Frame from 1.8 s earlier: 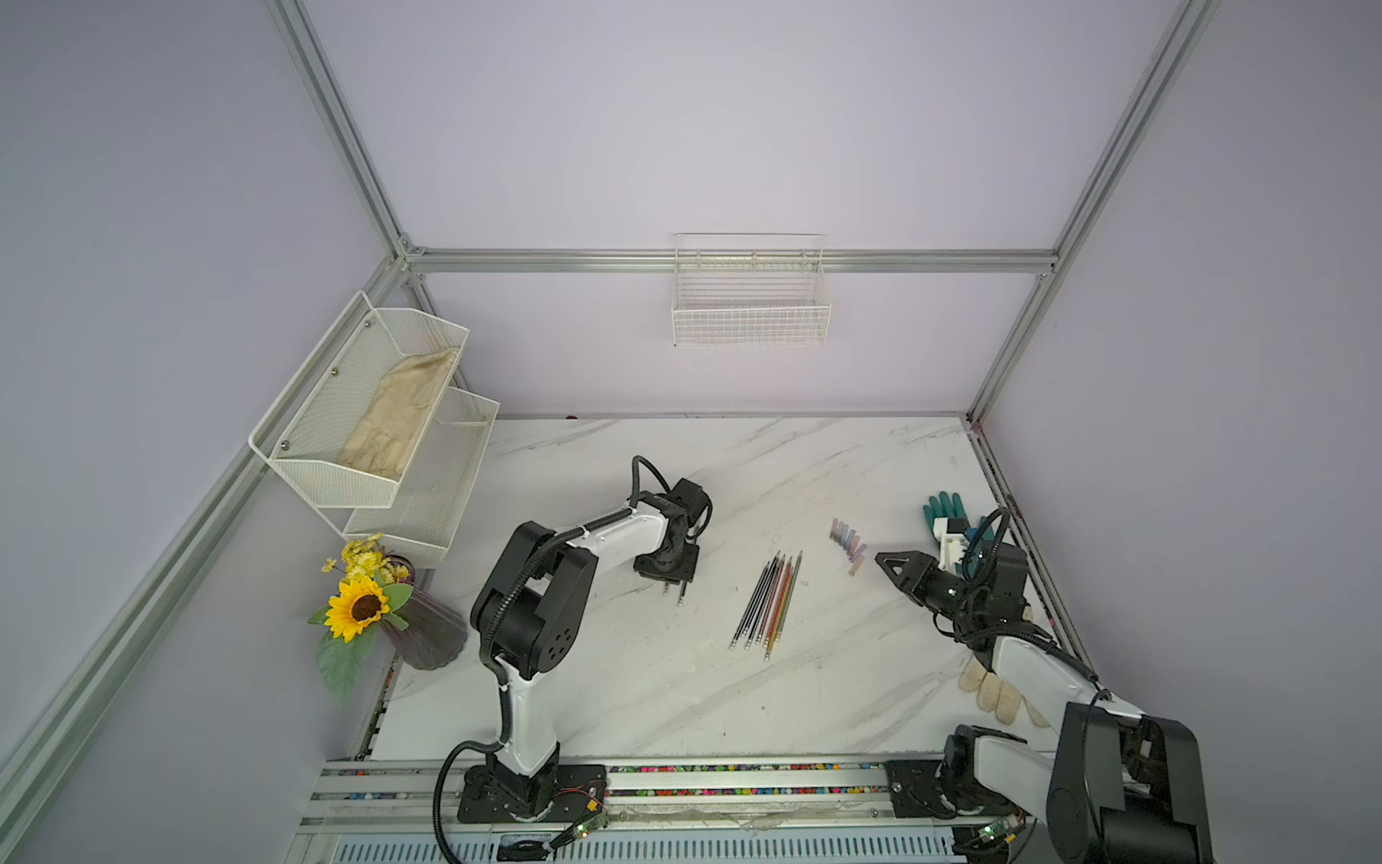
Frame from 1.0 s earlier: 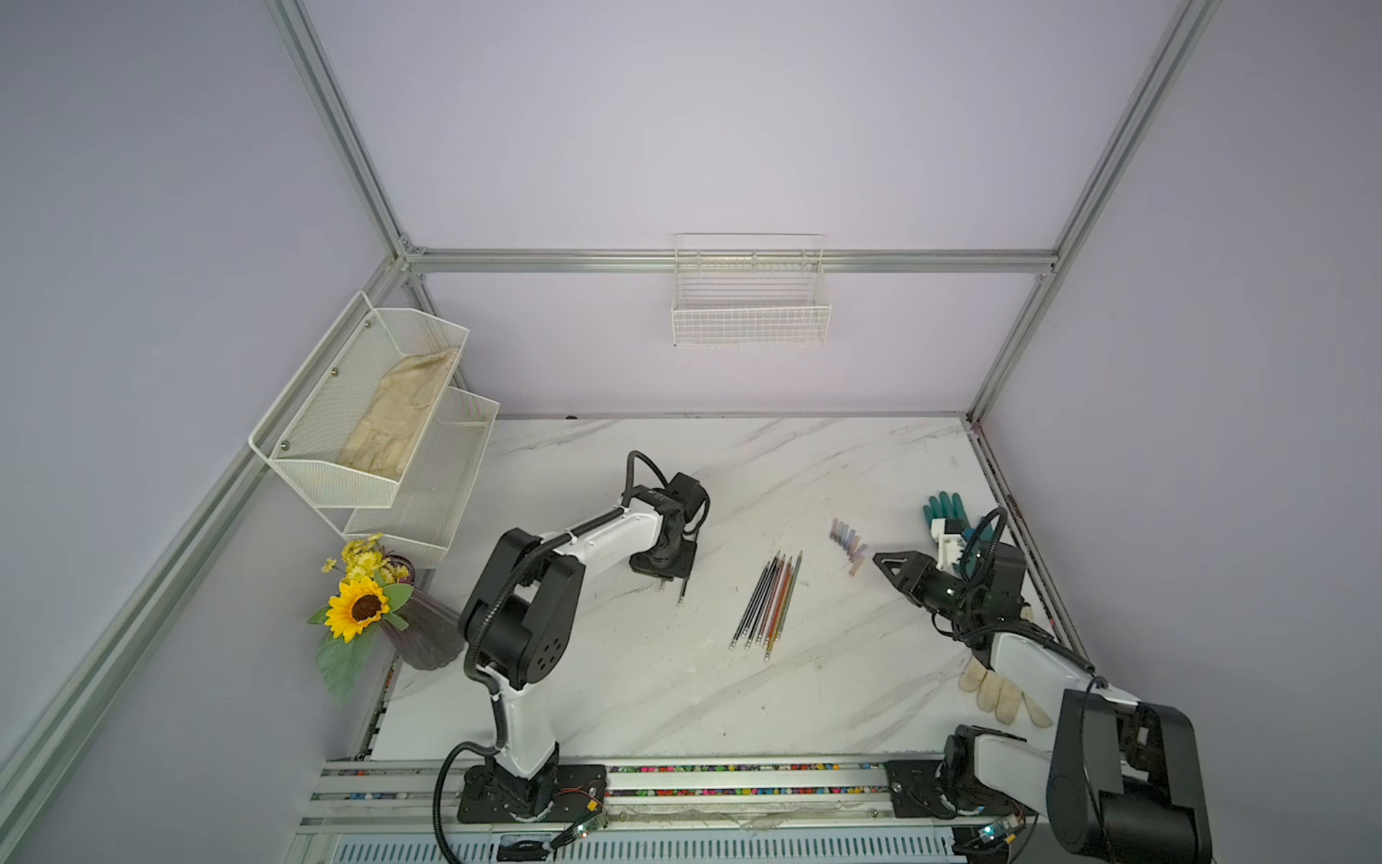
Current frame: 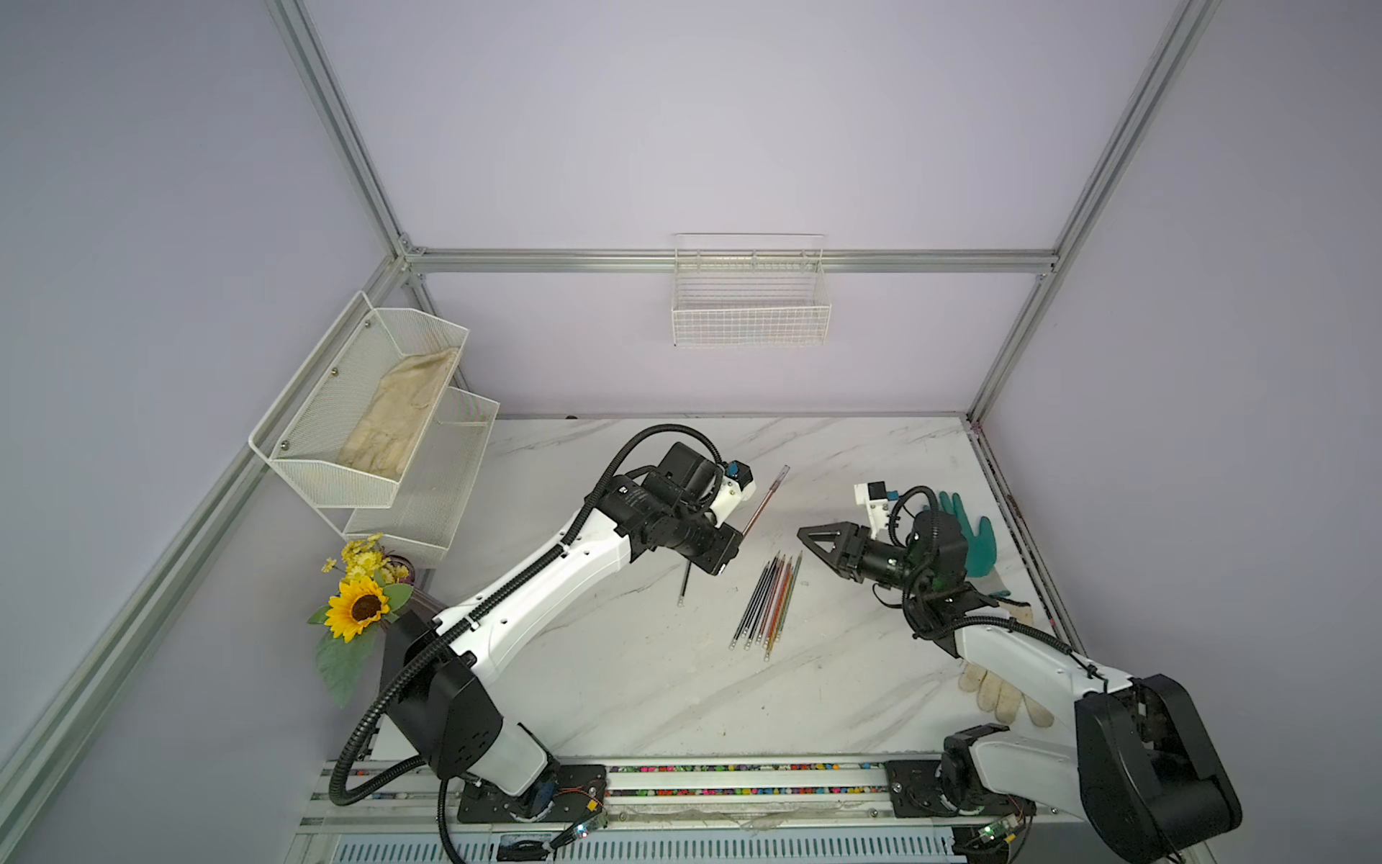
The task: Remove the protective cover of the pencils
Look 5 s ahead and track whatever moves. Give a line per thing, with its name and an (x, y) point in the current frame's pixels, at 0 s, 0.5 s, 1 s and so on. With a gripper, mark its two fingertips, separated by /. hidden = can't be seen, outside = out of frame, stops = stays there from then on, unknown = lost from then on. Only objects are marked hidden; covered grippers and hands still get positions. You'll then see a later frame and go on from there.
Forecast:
translucent pink pencil cap: (784, 473) (783, 480) (782, 487) (785, 487) (787, 481) (791, 484) (796, 491) (800, 495) stops
robot's left gripper: (735, 552)/(735, 552) (736, 551)/(737, 551) (739, 553)/(739, 553) (738, 552)/(746, 557) (743, 556)/(744, 556) (742, 557)/(743, 558) (749, 566)/(750, 567) (751, 569)/(752, 570) stops
robot's right gripper: (799, 532)/(804, 540) (782, 489)/(786, 497) (777, 479)/(779, 486) (780, 480)/(781, 483) (782, 479)/(783, 487) (793, 483)/(801, 491) (795, 488)/(801, 494) (800, 485)/(804, 490) (805, 484)/(807, 487) (810, 483)/(812, 486) (818, 482)/(821, 485)

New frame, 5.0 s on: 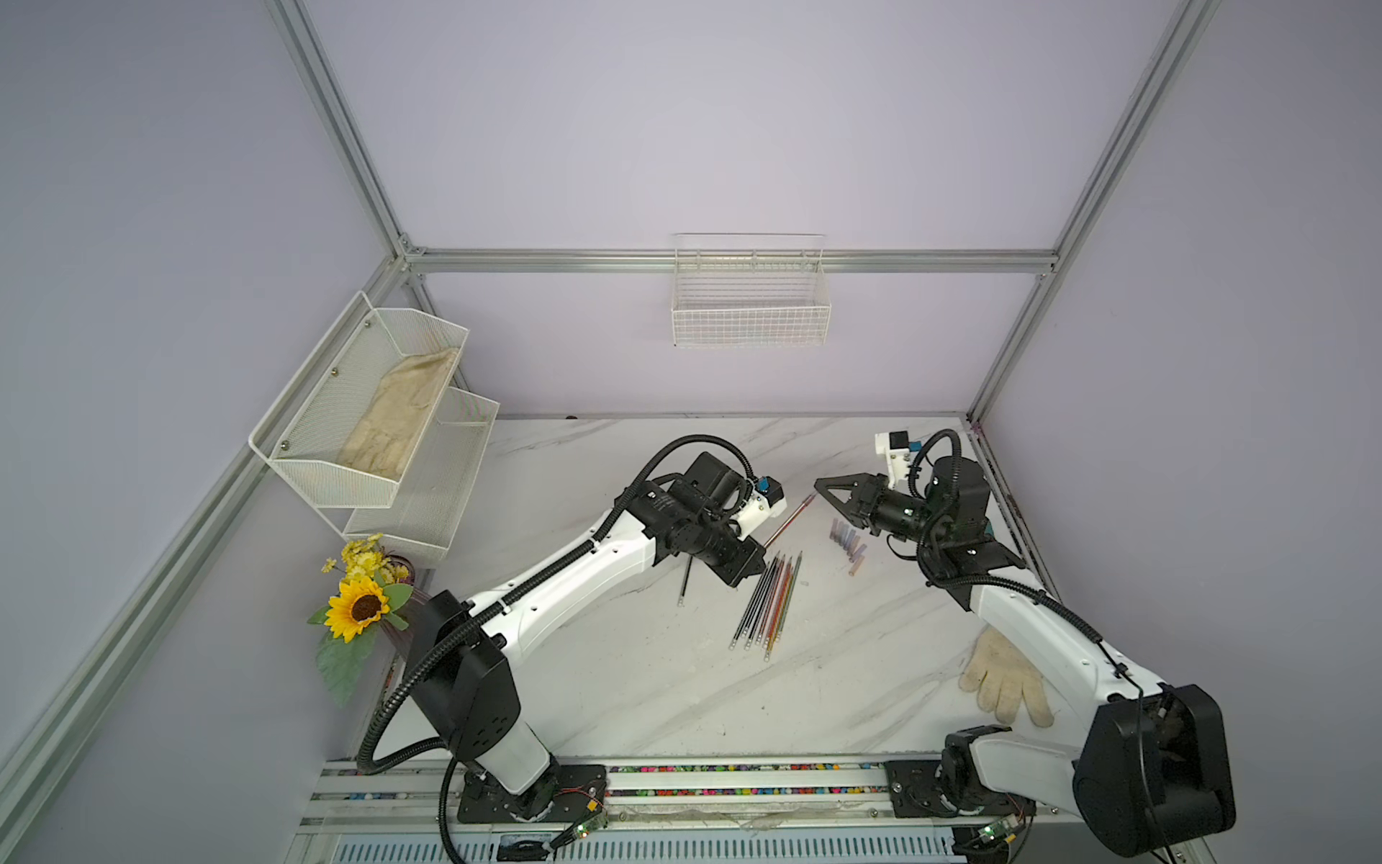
translucent pink pencil cap: (810, 499) (814, 497) (812, 503) (808, 508) (810, 499) (820, 499) (827, 501) (857, 471) (859, 534) (861, 547) (863, 558)
robot's right gripper: (819, 482)/(821, 485) (855, 457)/(857, 461) (823, 483)/(827, 491) (804, 495)/(806, 499) (809, 485)/(810, 488) (821, 484)/(822, 487) (837, 481)/(838, 484) (862, 458)/(863, 461) (863, 530)/(866, 534) (872, 558)/(876, 562) (873, 562)/(880, 570)

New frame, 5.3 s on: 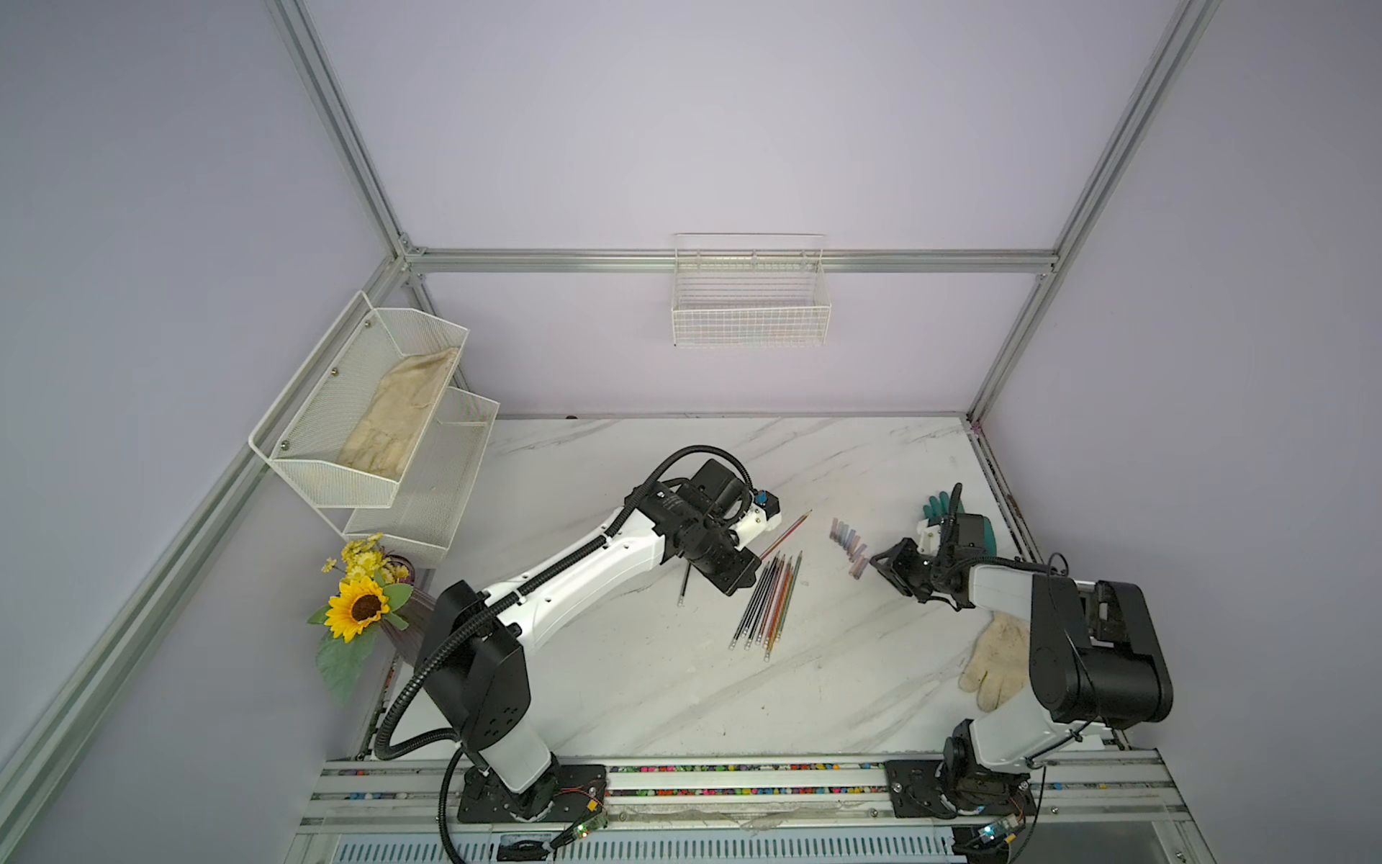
red pencil: (775, 544) (758, 546) (743, 567) (739, 590) stops
robot's left gripper: (751, 581)/(752, 582) (737, 580)/(738, 580) (723, 599)/(724, 599) (726, 610)/(731, 611) (730, 608)/(735, 609) (726, 578)/(733, 580) (705, 579)/(715, 580) (660, 564)/(671, 563) (659, 576)/(669, 576) (670, 571)/(685, 571) (683, 573)/(697, 576)
robot's right gripper: (872, 560)/(880, 569) (884, 537)/(892, 546) (906, 531)/(918, 538) stops

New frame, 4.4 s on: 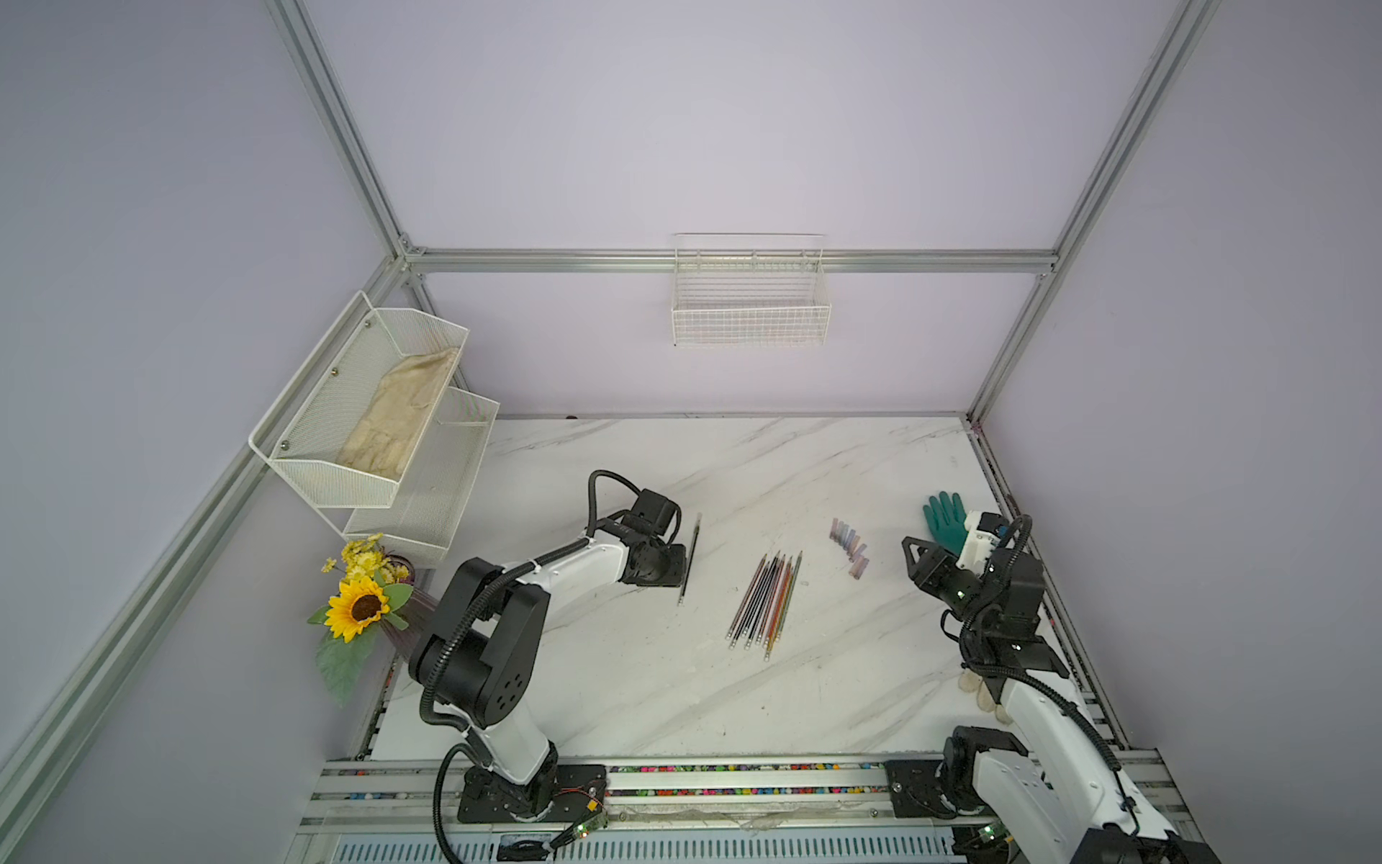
dark pencil: (691, 557) (691, 557) (691, 557) (692, 553) (699, 524) (707, 519) (717, 523) stops
clear pencil cap: (697, 521) hidden hidden hidden (712, 483) (725, 475) (739, 473) stops
robot's left gripper: (665, 573)/(681, 573) (685, 573)/(699, 576) (679, 580)/(690, 582) (689, 582)/(690, 582) (692, 543)/(693, 543) (695, 544)/(696, 544) (708, 541)/(709, 542) stops
robot's right gripper: (905, 540)/(920, 548) (906, 539)/(920, 547) (905, 540)/(920, 548) (905, 540)/(920, 548) (886, 542)/(898, 549) (786, 542)/(794, 546) (723, 505)/(728, 509) (719, 501)/(720, 502) stops

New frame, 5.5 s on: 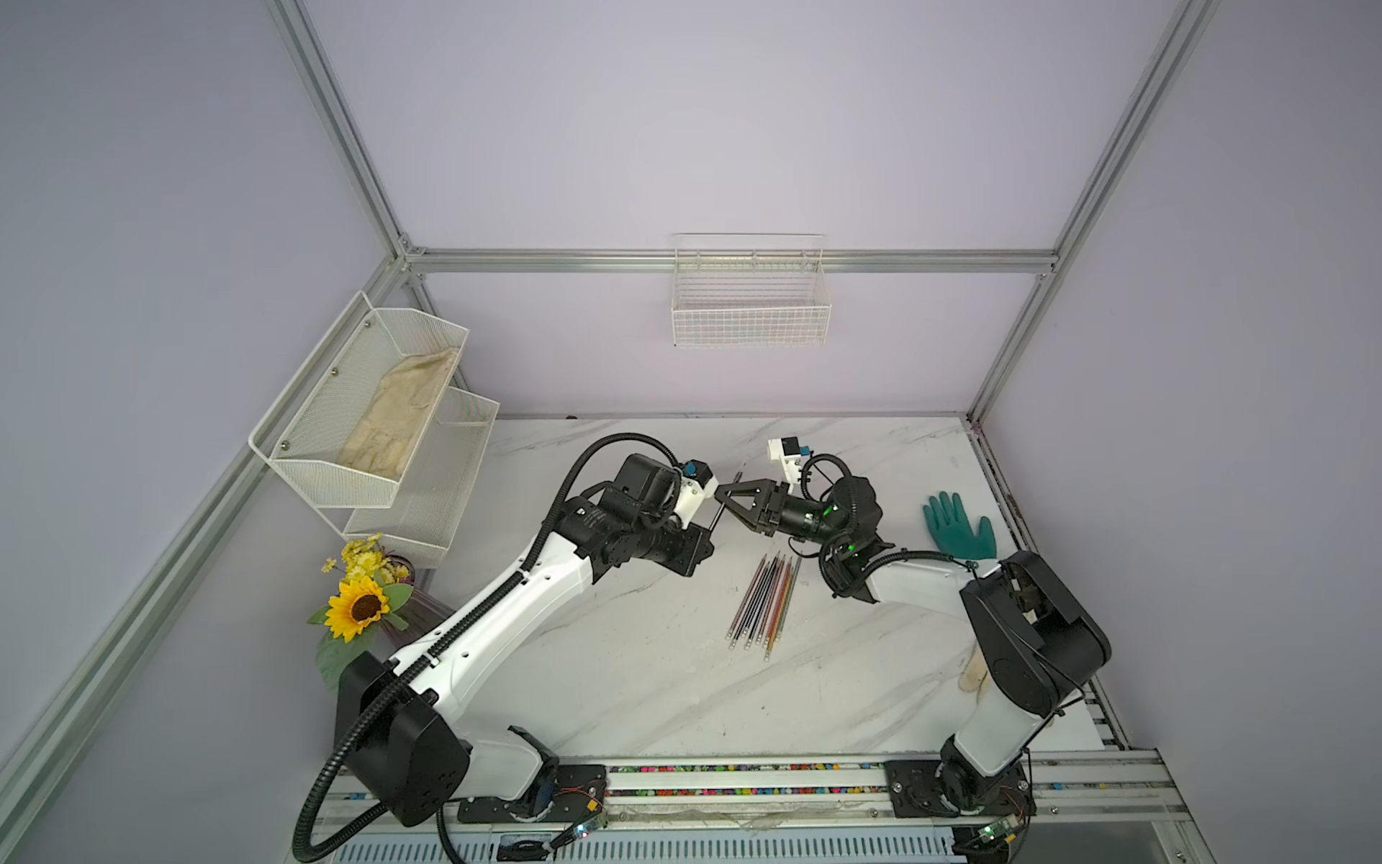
dark pencil: (717, 521) (720, 523) (723, 525) (726, 527) (733, 530) stops
clear pencil cap: (739, 473) (744, 477) (750, 480) (756, 484) (763, 487) (765, 488) stops
robot's right gripper: (715, 491)/(716, 497) (755, 508)/(759, 514) (771, 501)/(778, 507) (772, 491)/(776, 496) (770, 479)/(774, 484) (774, 478)/(777, 484) (769, 473)/(771, 478) (771, 473)/(772, 475) (792, 467)/(792, 469) (799, 460)/(800, 468) (782, 469)/(782, 479)

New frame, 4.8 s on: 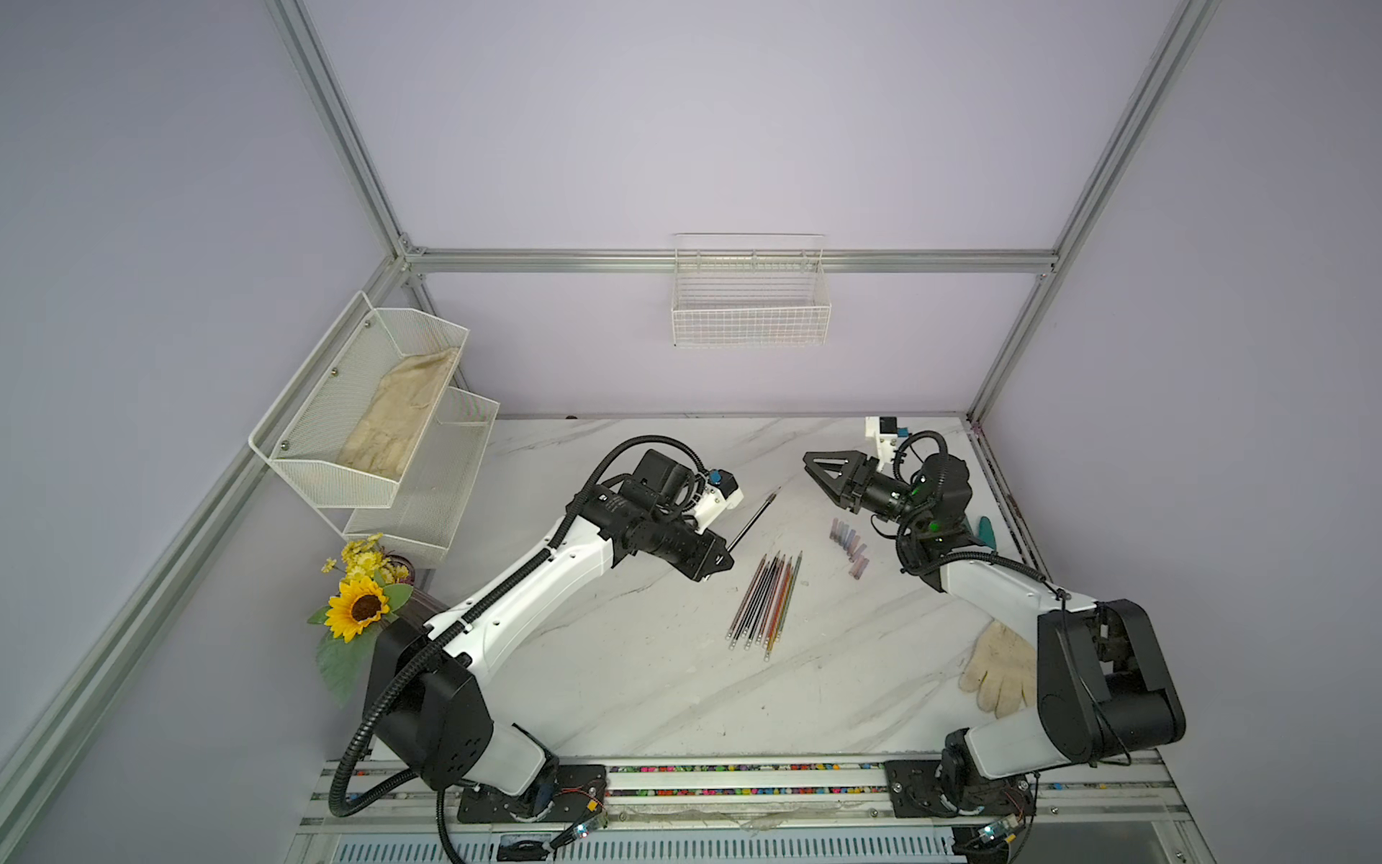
clear pencil cap: (775, 492) (774, 494) (778, 487) (784, 477) (809, 448) (861, 483) (876, 548) (871, 575) stops
robot's right gripper: (802, 458)/(803, 468) (767, 480)/(767, 484) (772, 475)/(773, 477) (775, 457)/(775, 459) (821, 436)/(821, 438) (851, 474)/(852, 477) (880, 549)/(883, 554) (876, 577)/(878, 581) (875, 575)/(878, 579) (873, 570)/(877, 578) (878, 565)/(879, 566)

